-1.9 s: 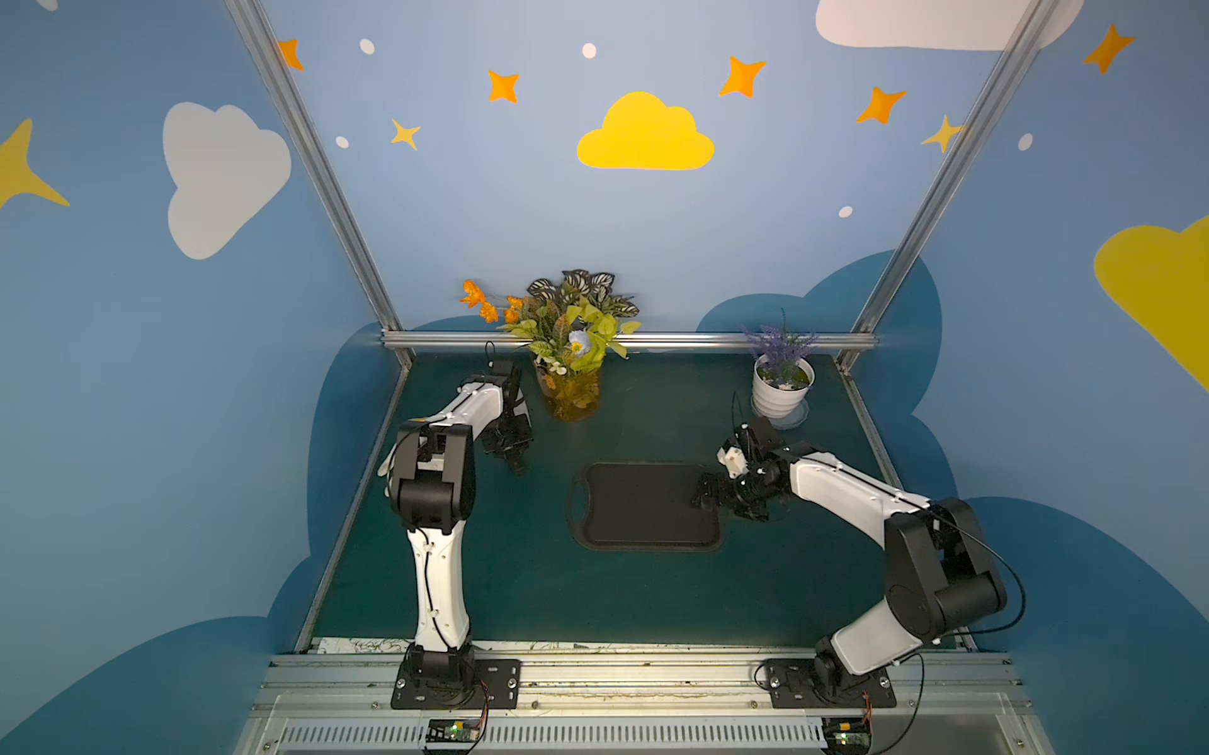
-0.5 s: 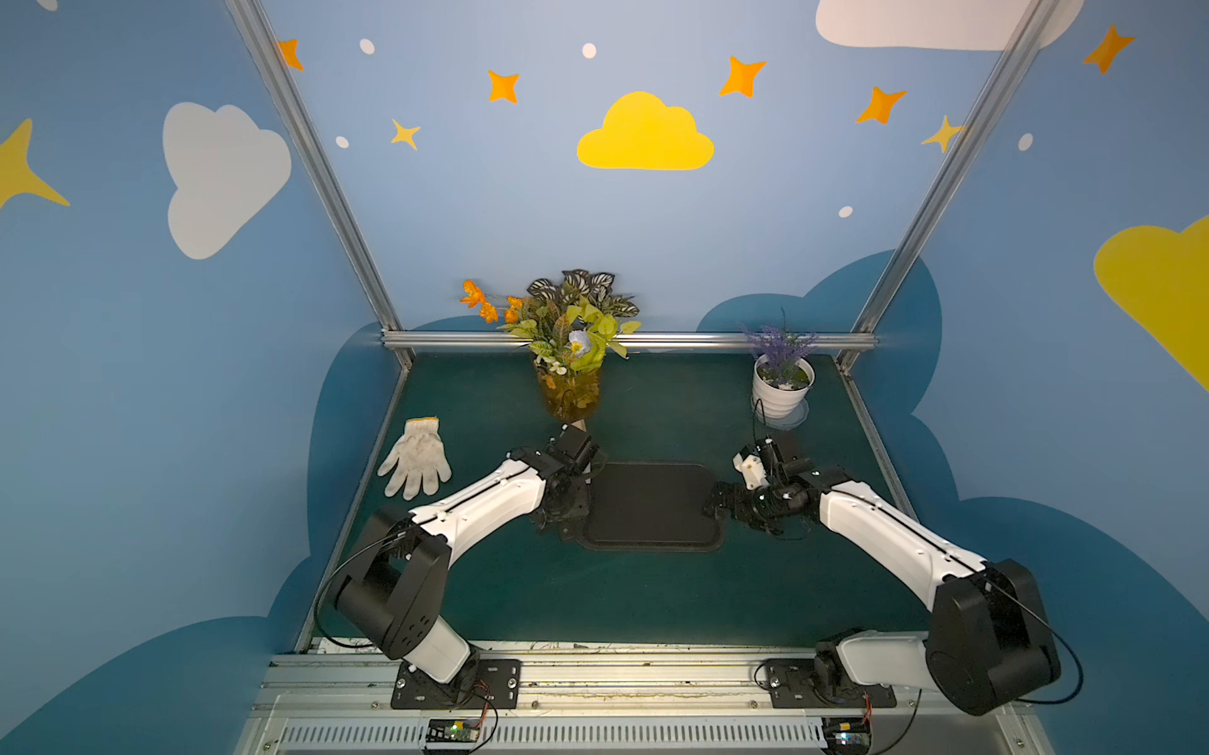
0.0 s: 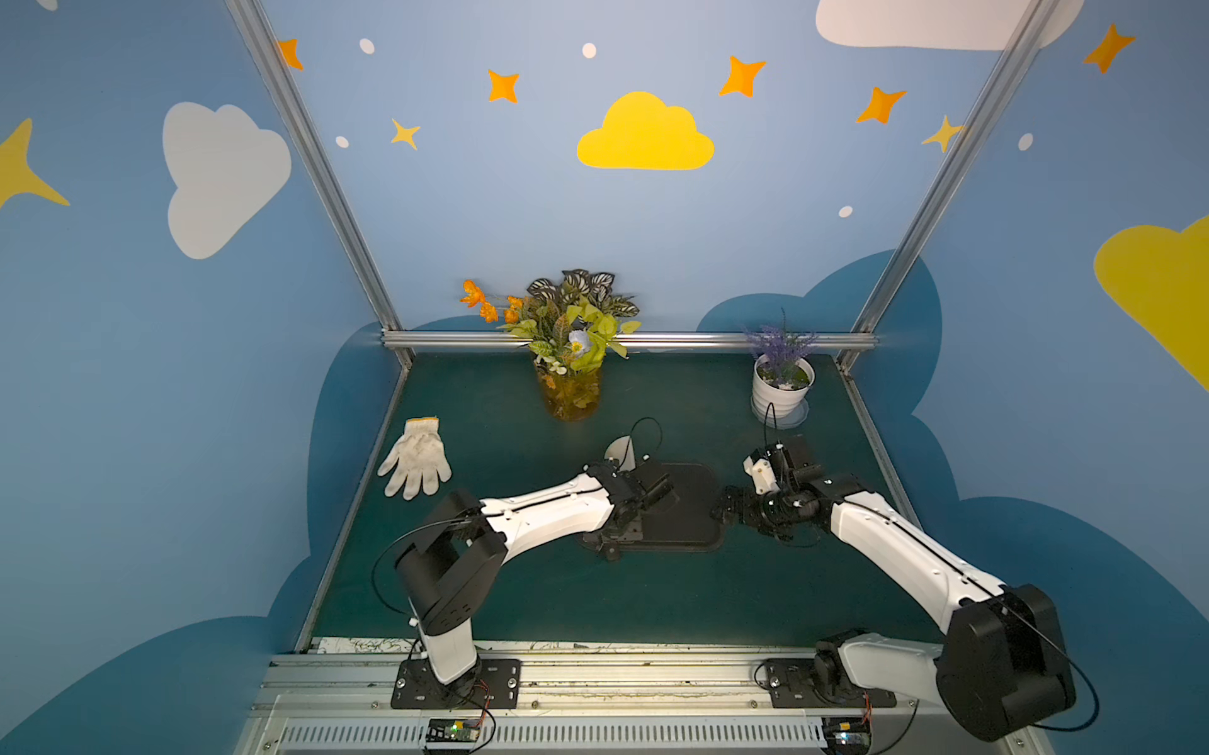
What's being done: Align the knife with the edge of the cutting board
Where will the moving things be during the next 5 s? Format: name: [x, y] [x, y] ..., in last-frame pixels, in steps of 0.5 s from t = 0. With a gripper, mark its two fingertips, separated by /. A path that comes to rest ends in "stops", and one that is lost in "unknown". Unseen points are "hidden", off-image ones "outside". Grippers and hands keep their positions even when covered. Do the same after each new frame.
knife with black handle: [616, 493] [678, 519] [689, 520] [697, 523] stops
left gripper: [620, 542]/[603, 540] [682, 566]/[665, 566] [697, 569]/[680, 569] [705, 572]/[688, 572] [707, 574]/[689, 574] [710, 574]/[688, 574] [679, 550]/[667, 538] [648, 526]/[646, 502] [591, 513]/[591, 482] [569, 518]/[569, 484] [563, 513]/[563, 479]
right gripper: [723, 521]/[727, 489] [737, 523]/[741, 493] [756, 531]/[758, 501] [765, 534]/[767, 504] [771, 541]/[773, 511] [774, 547]/[776, 517] [746, 551]/[748, 520] [718, 554]/[720, 522] [689, 564]/[691, 533] [685, 568]/[710, 568] [688, 568]/[708, 568]

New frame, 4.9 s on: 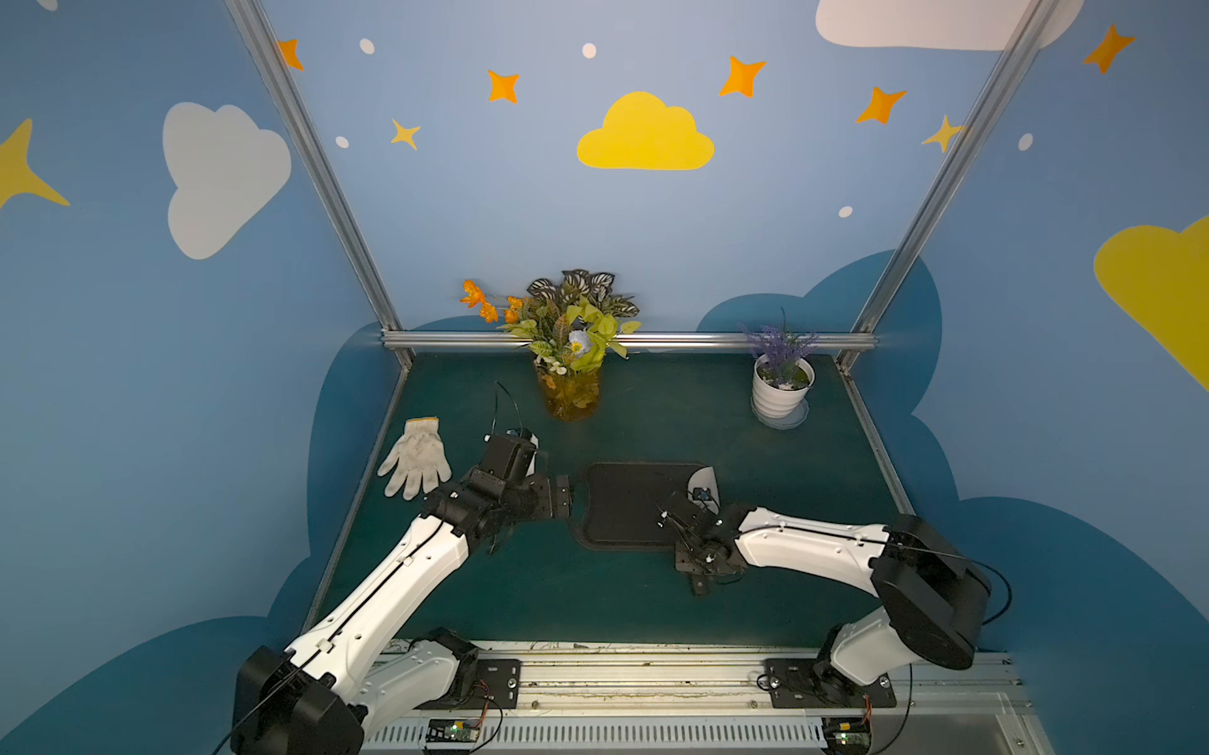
left gripper: [563, 513]/[563, 479] [561, 510]/[561, 478] [559, 509]/[559, 475] [559, 508]/[557, 474] [559, 508]/[557, 474] [558, 507]/[556, 473] [551, 502]/[549, 468] [540, 492]/[538, 460] [528, 482]/[526, 451] [523, 471]/[520, 442] [528, 459]/[523, 432]
right gripper: [688, 568]/[708, 568] [689, 568]/[708, 568] [690, 569]/[709, 569] [694, 572]/[713, 572] [694, 574]/[715, 574] [685, 572]/[702, 560] [691, 555]/[696, 526] [729, 523]/[737, 496] [767, 491]/[778, 466] [779, 481]/[791, 455] [752, 503]/[760, 474]

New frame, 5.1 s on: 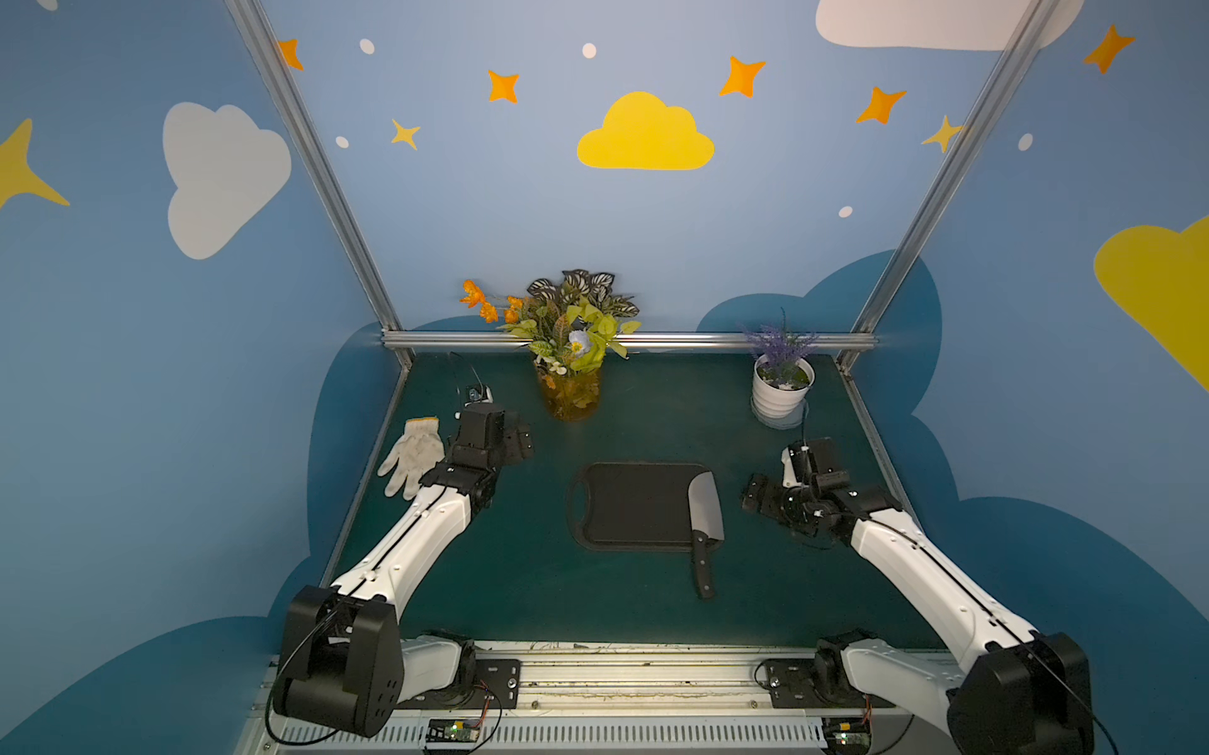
right gripper: [746, 508]/[754, 478] [707, 551]/[710, 517] [691, 572]/[703, 553] [688, 572]/[716, 574] [692, 568]/[711, 568] [690, 569]/[709, 569] [689, 570]/[708, 570] [688, 571]/[711, 571] [683, 572]/[711, 572] [680, 563]/[708, 556] [715, 513]/[721, 478]

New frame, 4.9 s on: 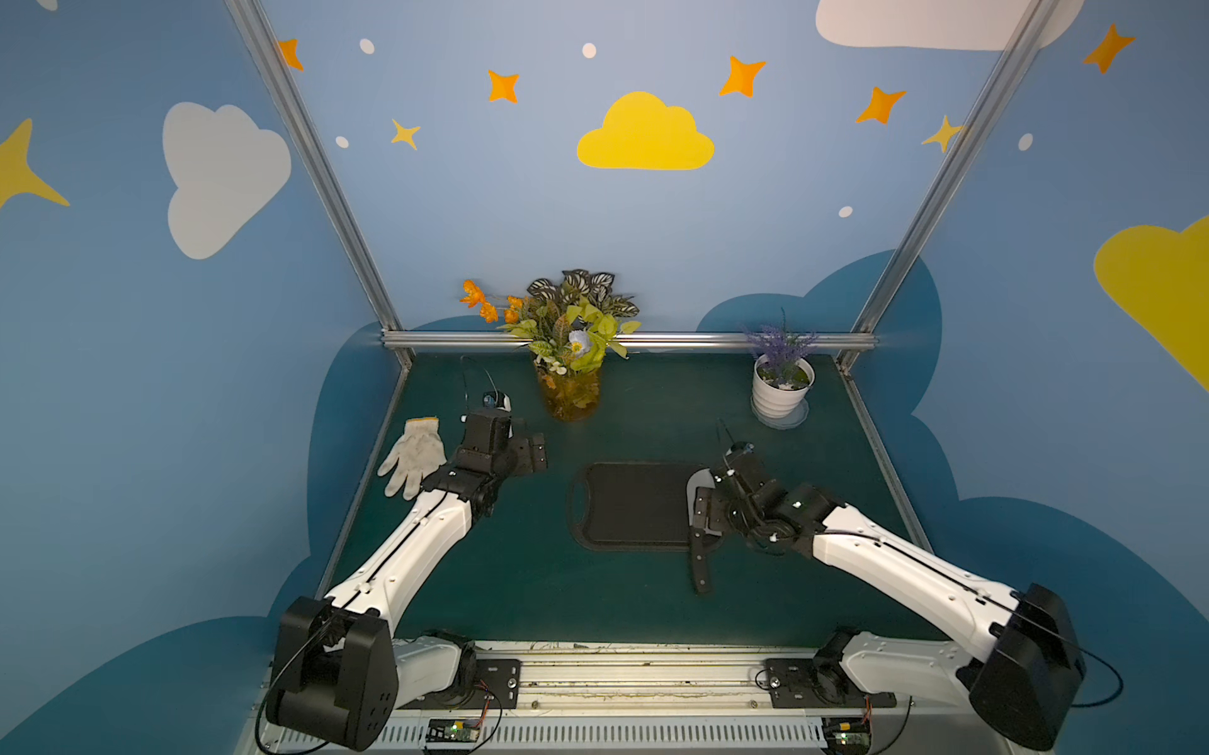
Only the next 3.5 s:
left gripper: [542, 468]/[540, 436] [521, 478]/[521, 449] [514, 485]/[514, 458] [516, 495]/[516, 469] [525, 498]/[527, 471] stops
right gripper: [697, 527]/[701, 491] [788, 457]/[801, 428] [804, 479]/[814, 453] [796, 484]/[803, 459] [781, 490]/[784, 464] stops

